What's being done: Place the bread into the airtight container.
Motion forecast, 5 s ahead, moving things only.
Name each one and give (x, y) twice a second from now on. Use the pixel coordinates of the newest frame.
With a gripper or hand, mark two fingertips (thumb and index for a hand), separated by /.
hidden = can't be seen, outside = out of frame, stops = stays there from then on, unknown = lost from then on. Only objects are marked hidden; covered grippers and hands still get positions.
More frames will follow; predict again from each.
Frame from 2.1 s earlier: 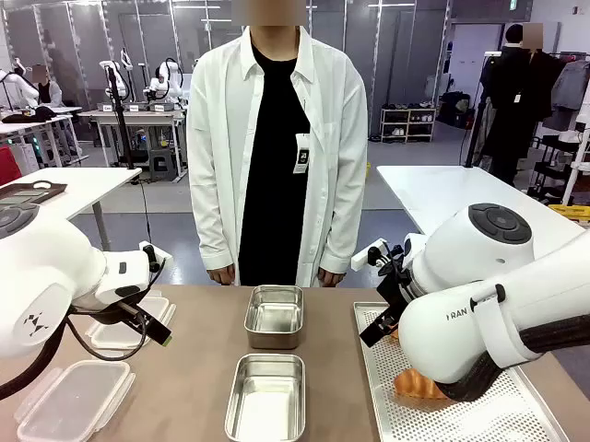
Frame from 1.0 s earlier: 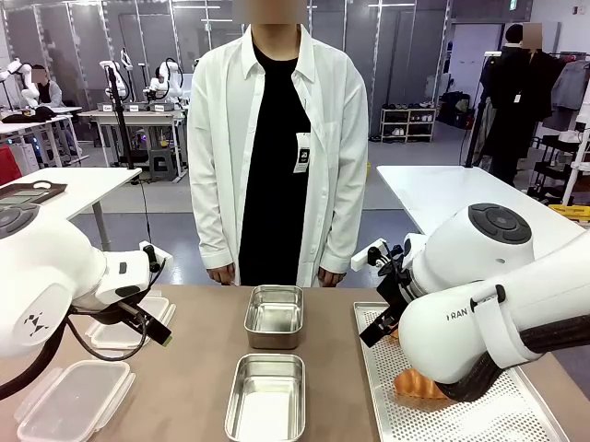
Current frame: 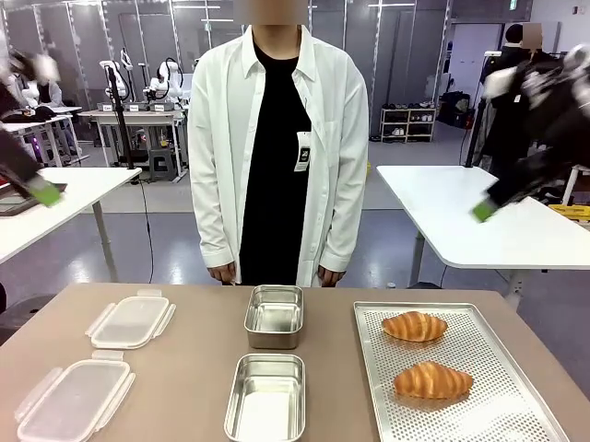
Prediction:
robot's left gripper: (55, 207)/(38, 198) outside outside stops
robot's right gripper: (519, 198)/(485, 214) outside outside outside (508, 229)/(521, 273) (468, 293)/(475, 334) (448, 328)/(455, 367) (442, 342)/(449, 380) (436, 348)/(443, 385) (431, 355)/(438, 391) (430, 370)/(435, 400)

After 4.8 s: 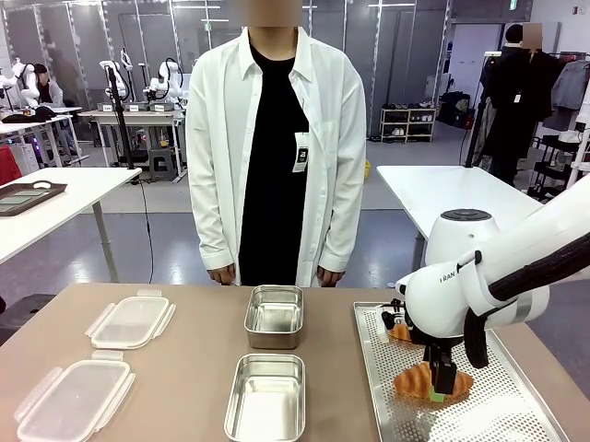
large croissant: (432, 381) (432, 382) (430, 357) (421, 331) (384, 317) (338, 334) (293, 351) (271, 365) (264, 376) (257, 387) (256, 391)
hand on the left: (233, 278)/(228, 285) (232, 278)/(227, 285) (232, 278)/(227, 285) (232, 278)/(227, 285) (232, 279)/(226, 286) (230, 281)/(224, 288) (228, 283)/(222, 289) (223, 283)/(216, 290) (214, 283)/(207, 290) (205, 282)/(199, 290) (219, 282)/(213, 290)
robot's right gripper: (430, 364)/(436, 398) (430, 375)/(433, 395) (427, 367)/(430, 382) (423, 322)/(426, 337) (376, 311)/(376, 327) (292, 343)/(286, 361) (281, 350)/(274, 369) (282, 352)/(274, 371) (293, 358)/(278, 373) (275, 386)/(250, 388) (266, 382)/(241, 379)

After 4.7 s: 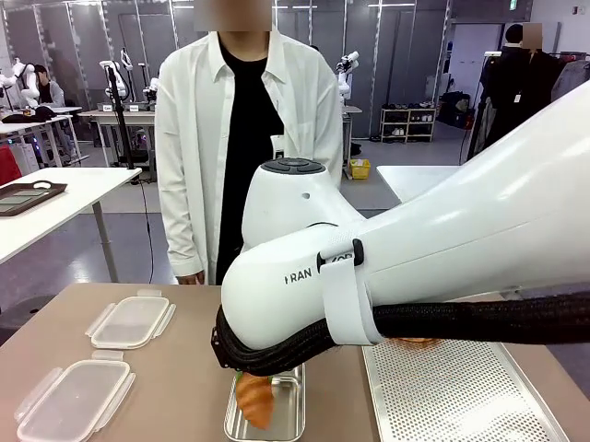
large croissant: (254, 391) (257, 391) (260, 392) (261, 392) (263, 392) (268, 394) (273, 406) (271, 405) (278, 412) stops
hand on the left: (202, 282)/(195, 290) (230, 282)/(224, 289) (250, 282)/(244, 288) (252, 280)/(246, 287) (244, 281)/(238, 288) (233, 283)/(226, 290) (228, 282)/(221, 290) (229, 281)/(223, 289) (233, 279)/(228, 286) (242, 281)/(236, 288) (251, 283)/(245, 289)
robot's right gripper: (265, 384)/(240, 382) (269, 382)/(244, 380) (272, 384)/(247, 383) (272, 384)/(247, 383) (272, 384)/(247, 383) (282, 384)/(258, 383) (285, 397)/(258, 397) (289, 390)/(247, 390) (293, 388)/(242, 388) stops

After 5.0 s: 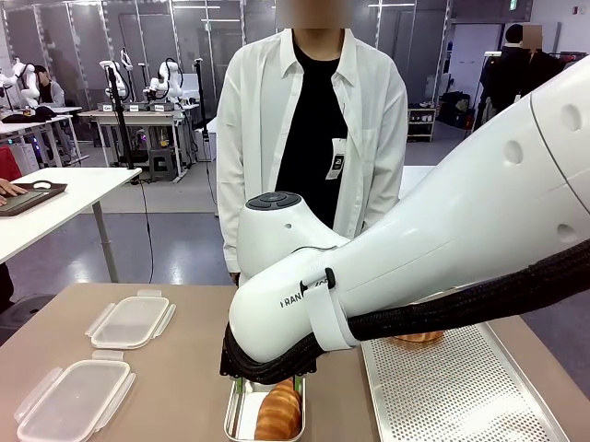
large clear plastic lid: (75, 401) (75, 401) (75, 401) (75, 401) (75, 401) (162, 352) (237, 348) (266, 395) stops
hand on the left: (251, 283)/(245, 289) (252, 278)/(247, 285) (254, 273)/(249, 280) (255, 269)/(251, 275) (157, 350)/(141, 352) (159, 334)/(144, 345) (201, 326)/(185, 343) (242, 379)/(218, 391) (240, 382)/(214, 404) (246, 391)/(221, 426) (255, 385)/(249, 414)
hand on the right: outside outside outside outside (323, 292)/(320, 307) (303, 306)/(301, 335) (298, 337)/(303, 373) (299, 389)/(320, 421) (292, 381)/(313, 414) (283, 370)/(300, 399) (291, 343)/(298, 366)
robot's right gripper: (293, 388)/(242, 388) (293, 388)/(242, 388) (299, 380)/(248, 383) (384, 358)/(335, 370) (447, 326)/(403, 331) (447, 322)/(404, 329) (565, 302)/(530, 296) outside outside outside outside

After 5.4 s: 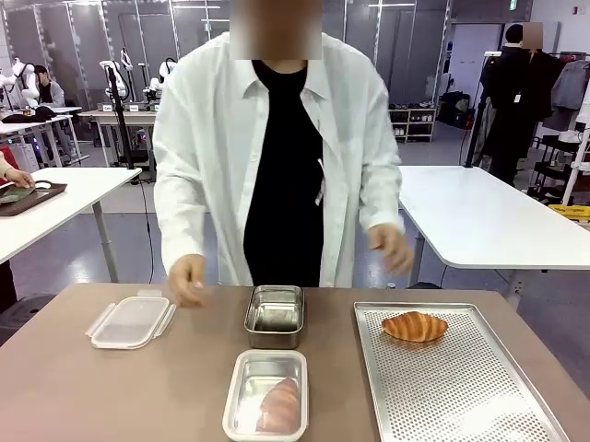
hand on the left: (200, 287)/(198, 305) (216, 289)/(211, 302) (232, 290)/(224, 298) (229, 283)/(222, 293) (232, 282)/(226, 290) (253, 281)/(246, 288) (238, 280)/(231, 288) (224, 280)/(217, 288) (218, 283)/(211, 290) (224, 282)/(217, 289) (226, 281)/(219, 288)
hand on the right: (372, 245)/(387, 267) (363, 250)/(371, 262) (354, 254)/(356, 258) (342, 276)/(345, 282) (355, 285)/(359, 290) (366, 286)/(370, 292) (355, 286)/(360, 292) (344, 286)/(349, 293) (337, 286)/(341, 292) stops
robot's right gripper: outside outside outside/(584, 291) (516, 271)/(498, 295) (467, 293)/(461, 325) (470, 289)/(463, 322) (437, 289)/(441, 318) (409, 289)/(417, 314) (411, 302)/(417, 326) (411, 313)/(416, 337) (411, 326)/(414, 343)

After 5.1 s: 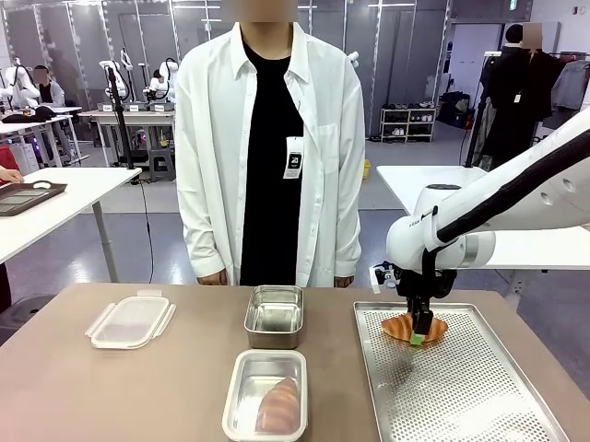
small croissant: (414, 328) (413, 314) (385, 306) (339, 302) (293, 298) (282, 297) (281, 298) (278, 302) (272, 305) (276, 311) (279, 316)
robot's right gripper: (411, 327)/(414, 342) (411, 324)/(413, 333) (402, 291)/(403, 300) (342, 286)/(341, 296) (287, 301)/(285, 311) (282, 298)/(280, 308) (282, 296)/(277, 304) (275, 301)/(262, 302) (275, 303)/(262, 302) (290, 306)/(256, 305) (294, 303)/(258, 302)

